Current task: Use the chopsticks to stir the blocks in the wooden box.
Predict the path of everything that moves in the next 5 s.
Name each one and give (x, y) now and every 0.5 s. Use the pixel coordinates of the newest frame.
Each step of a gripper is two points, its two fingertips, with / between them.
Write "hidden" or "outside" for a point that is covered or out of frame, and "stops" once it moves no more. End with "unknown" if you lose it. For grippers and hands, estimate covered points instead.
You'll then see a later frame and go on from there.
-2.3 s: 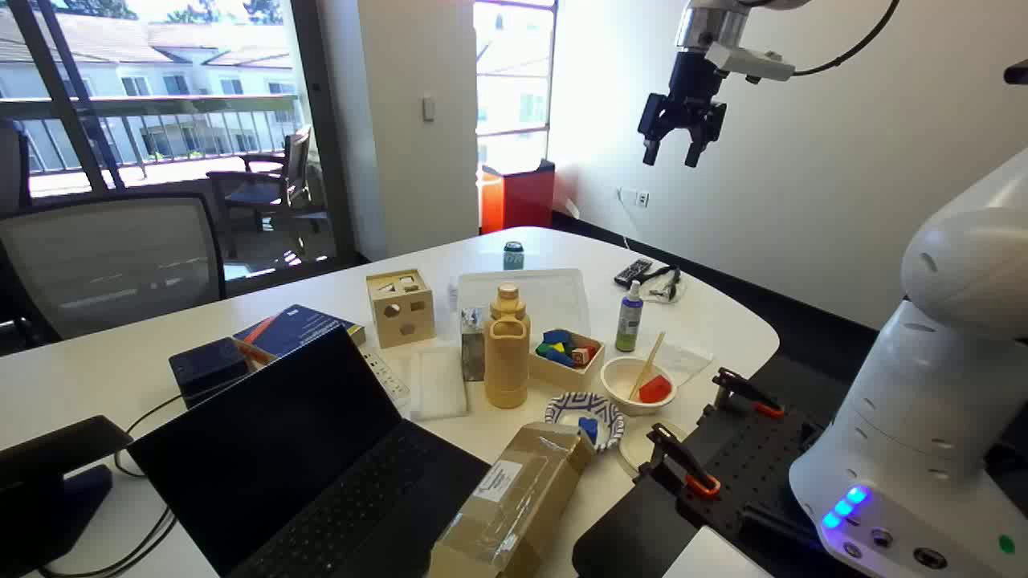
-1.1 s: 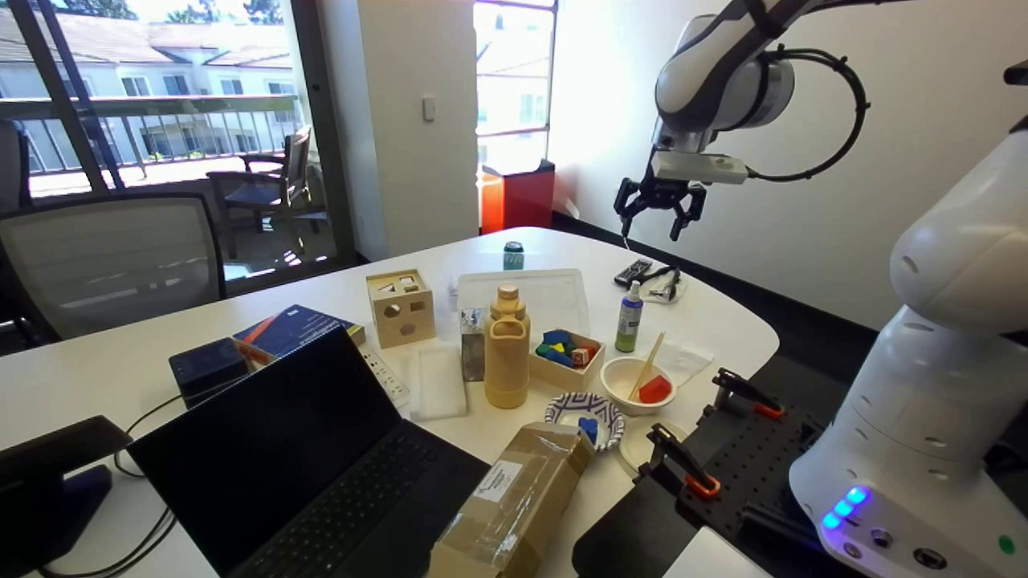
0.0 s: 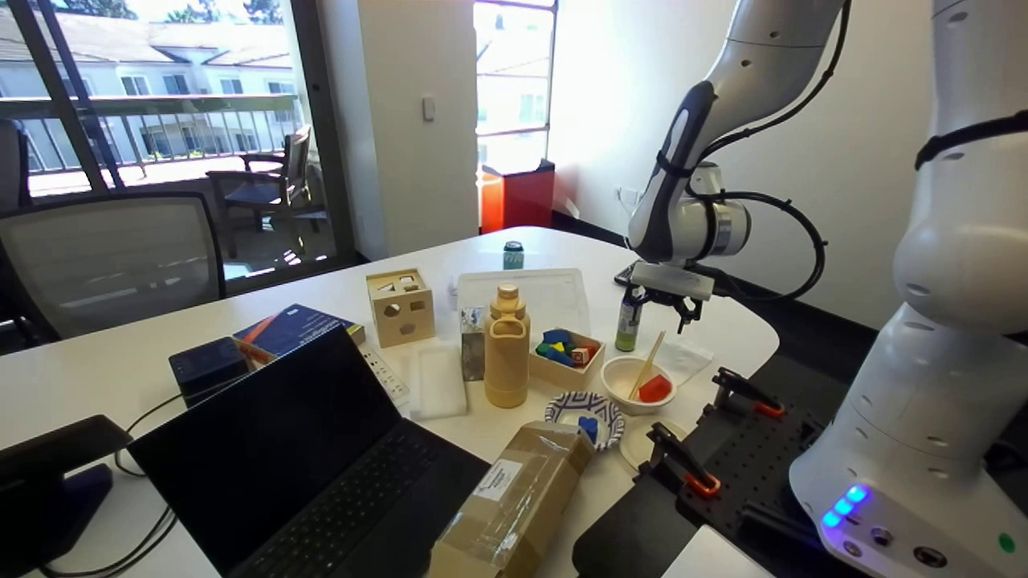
wooden chopsticks: (646, 366) (646, 366) (646, 366) (644, 363) (642, 360) (639, 354) (611, 303) (564, 265) (560, 286) (570, 315) (578, 330)
gripper: (678, 330)/(637, 319) (672, 344)/(633, 334) (671, 352)/(633, 341) (660, 355)/(637, 349) (649, 351)/(645, 350) (649, 330)/(644, 328) (630, 268)/(625, 267) (572, 222)/(567, 220) (562, 246)/(557, 246) (575, 276)/(571, 276) (587, 291)/(582, 291)

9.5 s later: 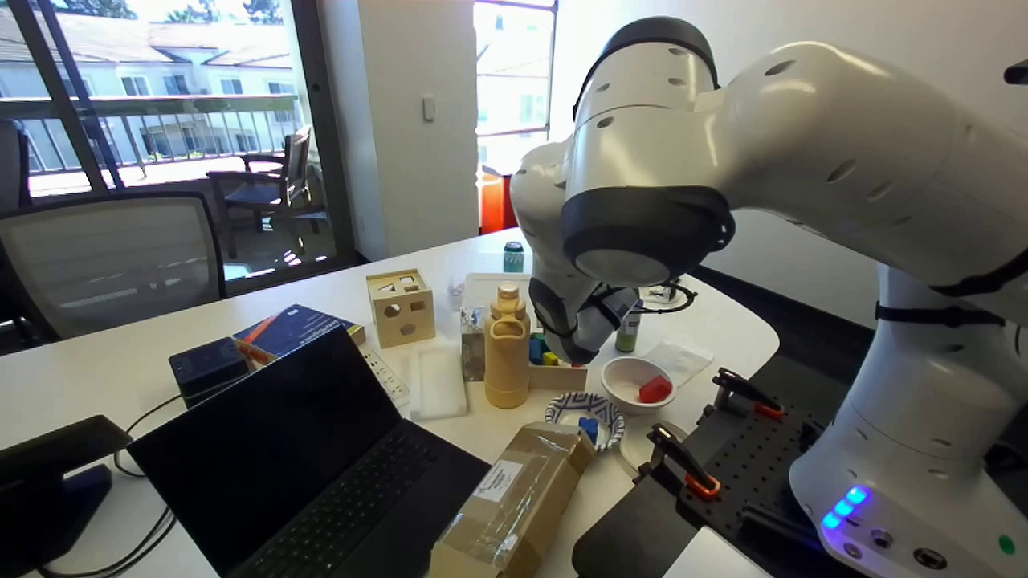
wooden chopsticks: (577, 336) (574, 332) (590, 320) (612, 298) (626, 311) (638, 333) (641, 346) (640, 354) (638, 362) (657, 365) (663, 367)
gripper: (565, 287)/(561, 287) (556, 283)/(551, 284) (586, 274)/(581, 274) (623, 260)/(618, 259) (645, 266)/(639, 265) (652, 293)/(647, 292) (660, 311)/(655, 309) (651, 319)/(646, 317) (653, 323)/(648, 322) (661, 326)/(637, 320) (665, 324)/(627, 315)

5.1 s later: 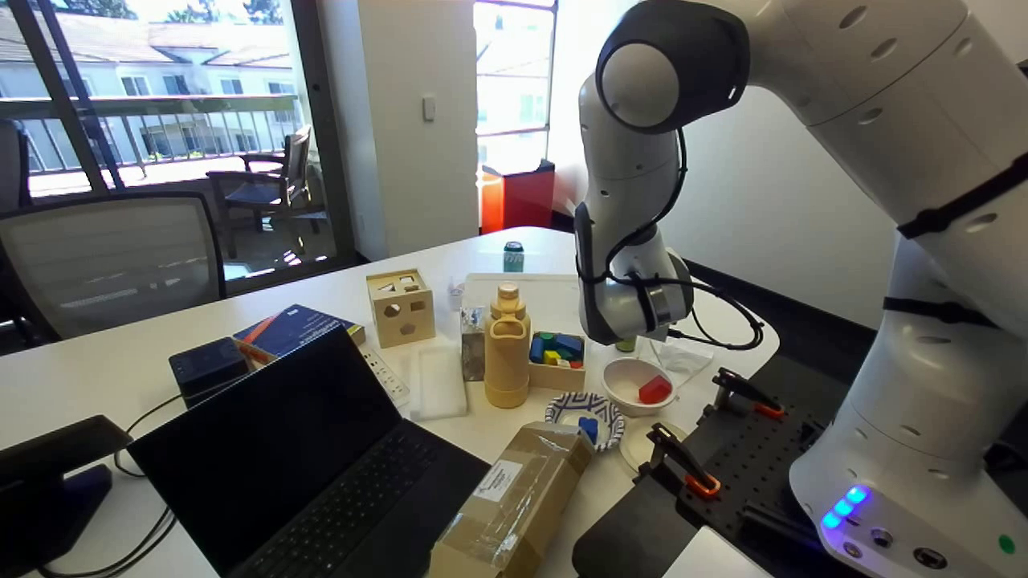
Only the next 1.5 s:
gripper: (662, 322)/(625, 314) (645, 297)/(607, 289) (650, 276)/(610, 273) (656, 270)/(616, 273)

